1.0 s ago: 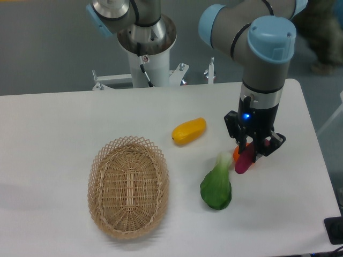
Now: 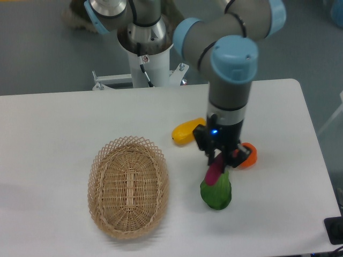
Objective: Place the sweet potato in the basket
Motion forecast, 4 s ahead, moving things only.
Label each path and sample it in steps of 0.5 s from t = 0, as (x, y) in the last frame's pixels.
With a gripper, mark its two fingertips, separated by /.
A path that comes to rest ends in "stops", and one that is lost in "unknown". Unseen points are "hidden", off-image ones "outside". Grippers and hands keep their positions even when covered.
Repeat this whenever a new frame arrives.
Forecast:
purple sweet potato: (218, 168) (183, 173) (148, 178) (139, 181) (138, 183) stops
black robot gripper: (211, 164)/(225, 171) (176, 170)/(189, 177) (141, 176)/(153, 182) (130, 176)/(146, 186) (125, 175)/(146, 189) (133, 169)/(158, 186) (165, 154)/(192, 171) (196, 138)/(226, 156) (218, 128)/(249, 147)

